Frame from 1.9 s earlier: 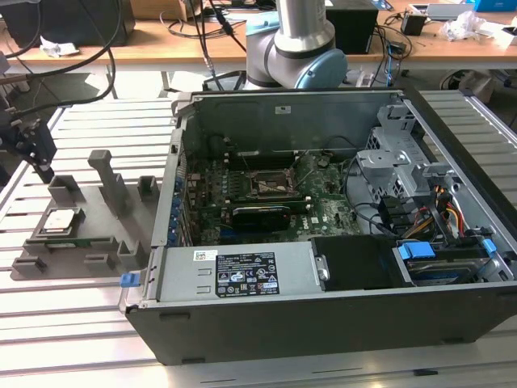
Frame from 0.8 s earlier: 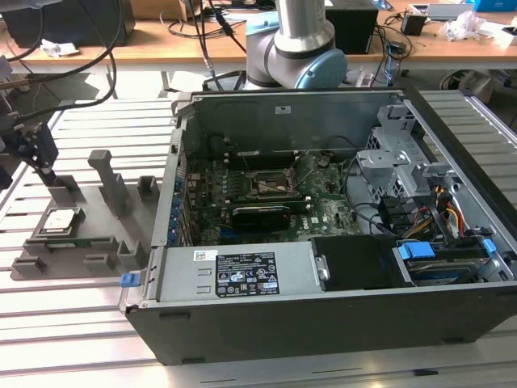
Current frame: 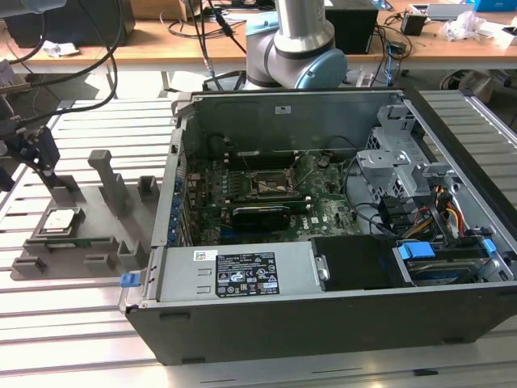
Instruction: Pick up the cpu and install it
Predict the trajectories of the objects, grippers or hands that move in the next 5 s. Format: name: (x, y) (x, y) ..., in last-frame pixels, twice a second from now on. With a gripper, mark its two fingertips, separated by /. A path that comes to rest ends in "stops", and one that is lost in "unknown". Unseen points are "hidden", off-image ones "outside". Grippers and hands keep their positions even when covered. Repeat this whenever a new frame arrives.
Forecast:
gripper: (51, 192)/(11, 195) (51, 194)/(12, 196) (52, 195)/(12, 197) (54, 198)/(15, 201) (55, 199)/(16, 202) (56, 201)/(17, 204) (58, 202)/(20, 205) (62, 202)/(24, 205) (65, 205)/(27, 208) (67, 209)/(30, 212) (70, 212)/(33, 216)

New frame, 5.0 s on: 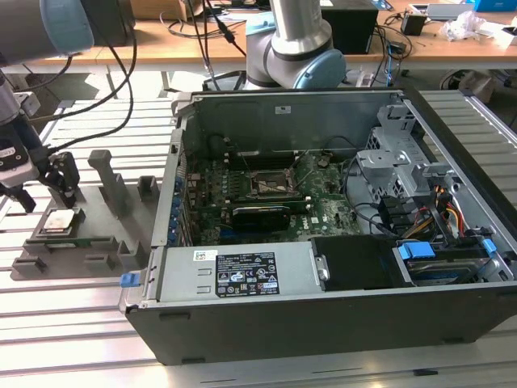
gripper: (70, 212)/(33, 216) (72, 216)/(35, 220) (73, 219)/(37, 223) (74, 223)/(38, 227) (77, 225)/(41, 229) (79, 226)/(43, 230) (79, 227)/(43, 230) (79, 227)/(43, 231) (78, 228)/(44, 231) (75, 229)/(49, 231) (75, 229)/(49, 231)

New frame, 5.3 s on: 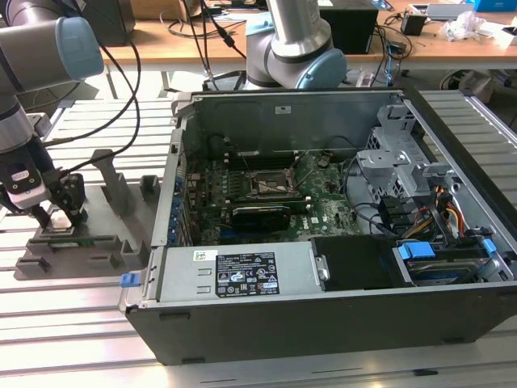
silver square CPU: (61, 220) (59, 216) (56, 213) (54, 210) (51, 207) (49, 204) (47, 201) (45, 199) (42, 196) (39, 192) (36, 188)
gripper: (75, 229)/(49, 231) (74, 226)/(47, 229) (71, 222)/(44, 224) (68, 218)/(41, 220) (66, 215)/(39, 218) (65, 213)/(38, 216) (63, 211)/(35, 213) (61, 208)/(33, 210) (59, 205)/(31, 207) (57, 202)/(28, 204) (54, 197)/(25, 200)

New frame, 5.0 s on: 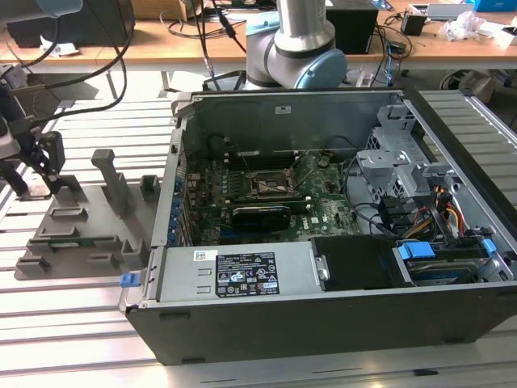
silver square CPU: (36, 188) (32, 181) (27, 174) (23, 167) (18, 160) (13, 153) (9, 146) (4, 138) (1, 128) hidden hidden
gripper: (54, 197)/(25, 200) (51, 192)/(21, 194) (45, 183)/(14, 185) (41, 177)/(9, 179) (37, 171)/(5, 173) (32, 164)/outside (27, 156)/outside (22, 149)/outside (17, 141)/outside (13, 131)/outside (11, 127)/outside

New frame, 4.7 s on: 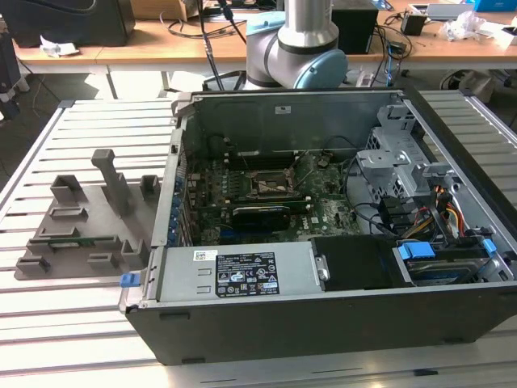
silver square CPU: hidden hidden hidden (13, 113) (35, 113) (58, 112) (76, 112) (88, 111) (102, 110) (115, 110) (128, 109)
gripper: (11, 127)/outside (11, 127)/outside (17, 127)/outside (36, 126)/(0, 128) (64, 125)/(29, 127) (81, 124)/(46, 126) (97, 123)/(62, 126) (110, 123)/(75, 125) (125, 122)/(91, 124) (135, 122)/(100, 124) (149, 121)/(115, 123)

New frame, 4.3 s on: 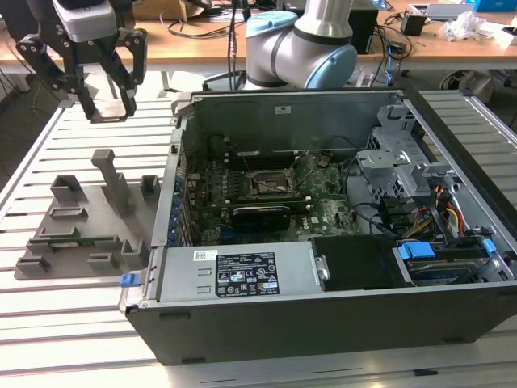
silver square CPU: (110, 110) (123, 110) (136, 109) (149, 109) (162, 108) (174, 108) (186, 107) (198, 107) (210, 106) (221, 106) (231, 105)
gripper: (131, 122)/(96, 124) (143, 121)/(109, 124) (155, 121)/(121, 123) (168, 120)/(134, 123) (181, 120)/(147, 122) (192, 119)/(159, 121) (205, 119)/(172, 121) (217, 118)/(184, 120) (229, 118)/(197, 120) (239, 117)/(206, 119) (248, 117)/(216, 119)

